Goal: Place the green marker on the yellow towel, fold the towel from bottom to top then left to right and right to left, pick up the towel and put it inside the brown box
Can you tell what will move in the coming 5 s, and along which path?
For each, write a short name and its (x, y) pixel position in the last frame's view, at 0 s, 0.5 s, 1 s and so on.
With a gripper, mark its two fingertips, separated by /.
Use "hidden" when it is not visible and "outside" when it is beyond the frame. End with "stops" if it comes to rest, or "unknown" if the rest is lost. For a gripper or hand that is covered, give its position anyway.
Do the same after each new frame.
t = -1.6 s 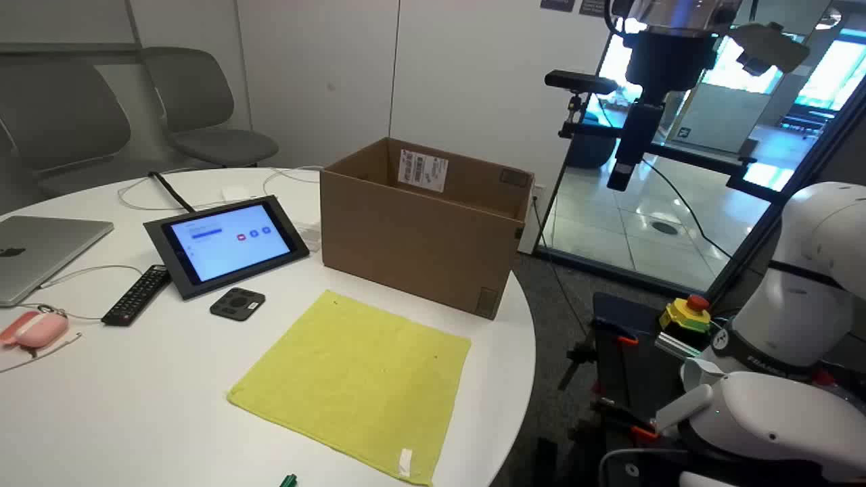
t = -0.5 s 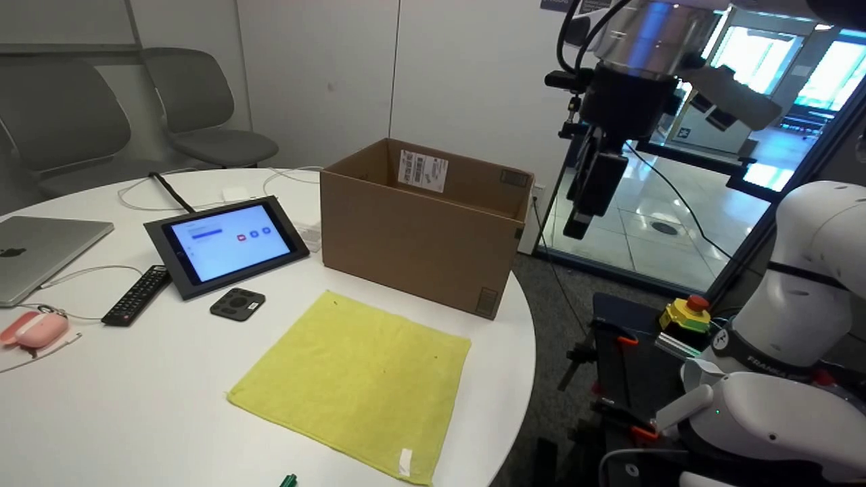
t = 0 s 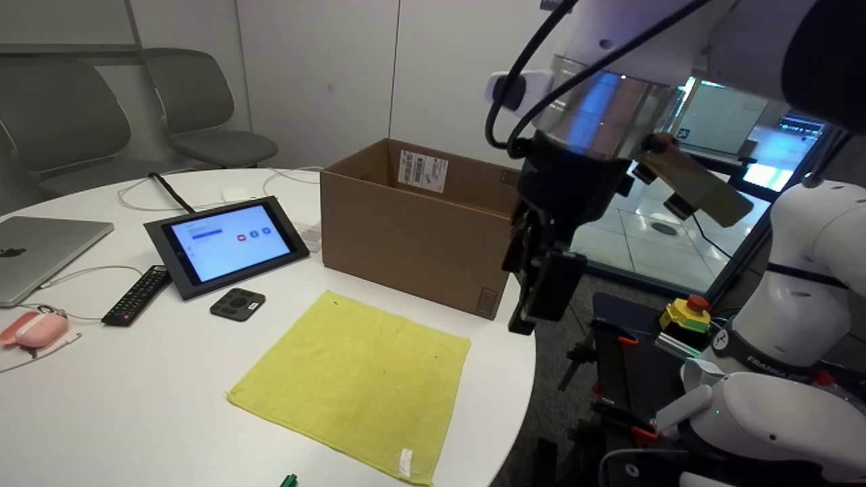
gripper: (507, 269)/(516, 325) (444, 337)/(460, 415) (379, 383)/(387, 473) (316, 412)/outside (278, 444)/outside (271, 449)/outside (276, 472)/outside outside outside outside (247, 483)/outside

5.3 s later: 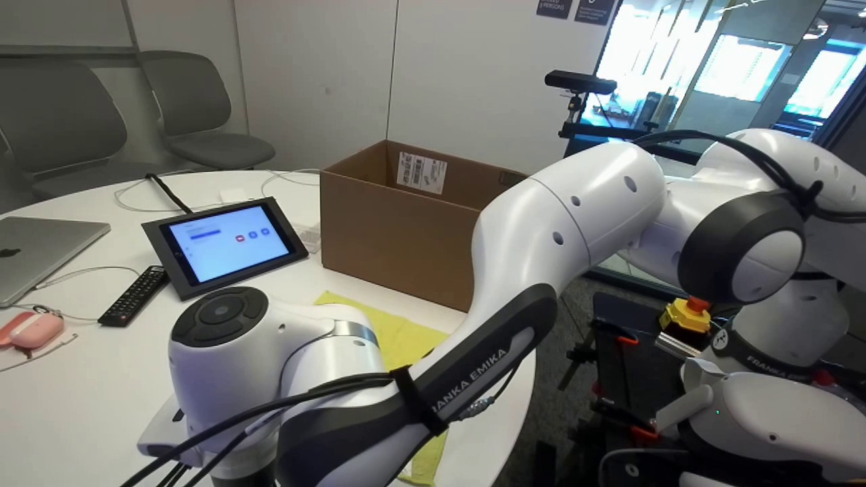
green marker: hidden hidden (288, 482) (288, 482) (288, 482) (288, 482) (282, 478) (267, 469) (261, 441) (281, 361) (317, 298)
gripper: (246, 480)/outside (244, 483)/outside (243, 486)/outside (233, 485)/outside (233, 485)/outside (238, 486)/outside outside (267, 486)/outside (259, 433)/(262, 447) (273, 343)/(273, 356) (324, 293)/(321, 304)

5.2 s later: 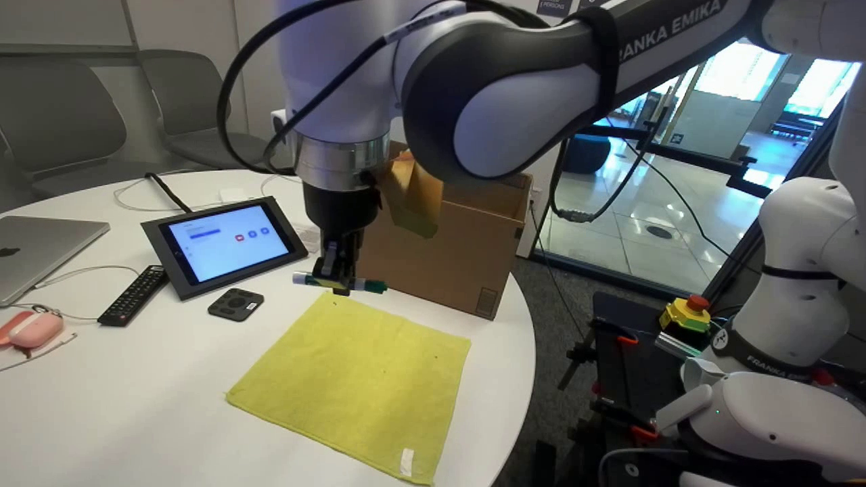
green marker: (340, 283) (378, 280) (394, 309) (411, 337) (409, 356) (387, 358) (372, 358) (365, 358) (366, 365) stops
gripper: (345, 279)/(341, 290) (389, 275)/(383, 284) (419, 308)/(411, 315) (423, 336)/(412, 340) (414, 353)/(403, 354) (391, 364)/(380, 361) (374, 359)/(364, 356) (370, 361)/(360, 358) (370, 364)/(359, 361) (383, 365)/(347, 353) (398, 348)/(354, 333)

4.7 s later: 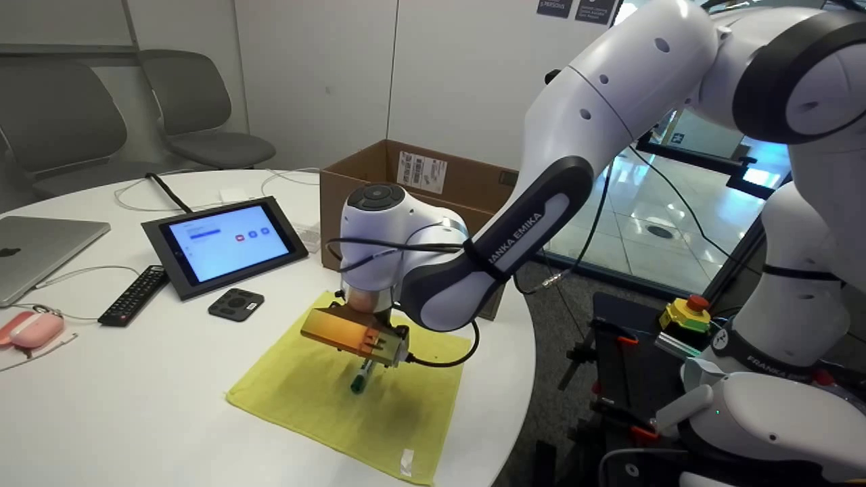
green marker: (367, 367) (367, 367) (367, 367) (367, 367) (368, 366) (370, 364) (375, 363) (380, 363) stops
gripper: (385, 362)/(343, 348) (413, 342)/(369, 327) (457, 332)/(413, 321) (480, 345)/(438, 335) (485, 362)/(445, 350) (483, 364)/(445, 349) (481, 365)/(448, 349) (467, 361)/(455, 355) (461, 360)/(460, 359) (450, 348)/(450, 348) (424, 329)/(424, 328)

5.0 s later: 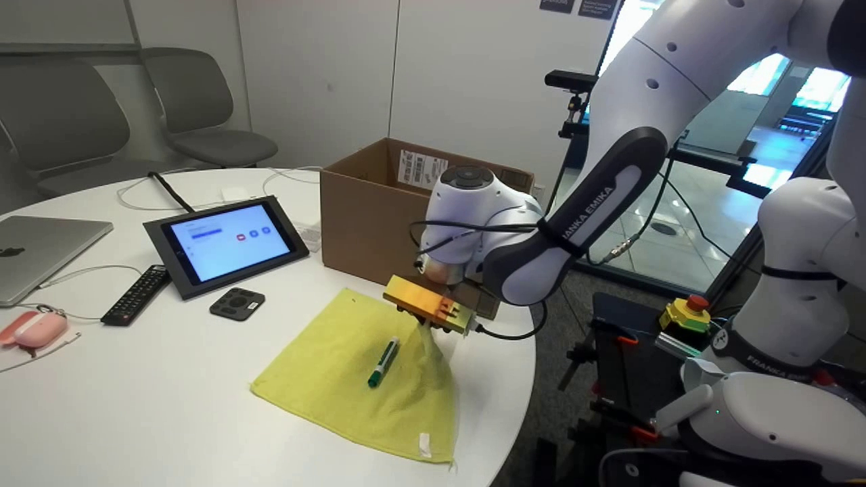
yellow towel: (367, 376) (355, 373) (344, 370) (340, 368) (335, 366) stops
gripper: (424, 329)/(424, 328) (390, 316)/(389, 315) (360, 305)/(360, 304) (355, 306)/(355, 306) (350, 305)/(350, 305) (350, 311)/(344, 300) (344, 320)/(326, 291) (325, 322)/(295, 287) (344, 359)/(298, 334) (389, 374)/(341, 368) (398, 364)/(354, 376)

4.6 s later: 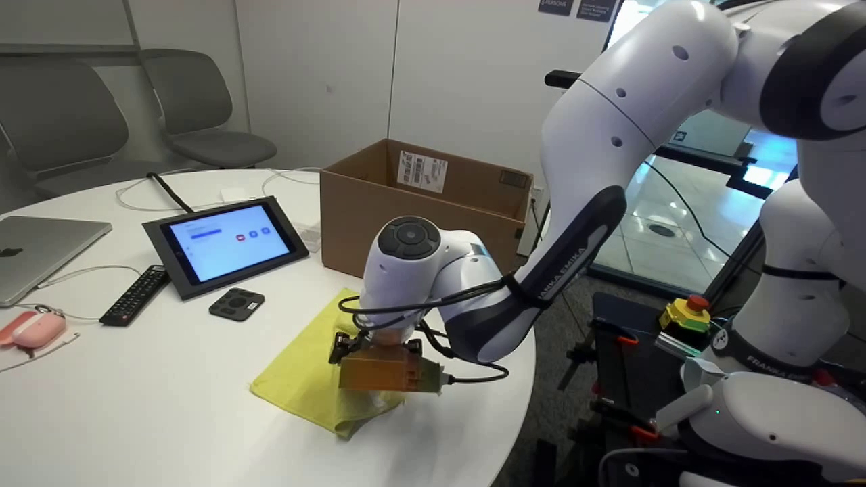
gripper: (394, 373)/(346, 370) (397, 363)/(354, 378) (386, 353)/(352, 384) (380, 370)/(362, 414) (385, 379)/(383, 425) (393, 376)/(395, 421) (389, 378)/(394, 423) (387, 380)/(392, 424) (386, 387)/(388, 417) (383, 397)/(384, 404) (373, 388)/(372, 395)

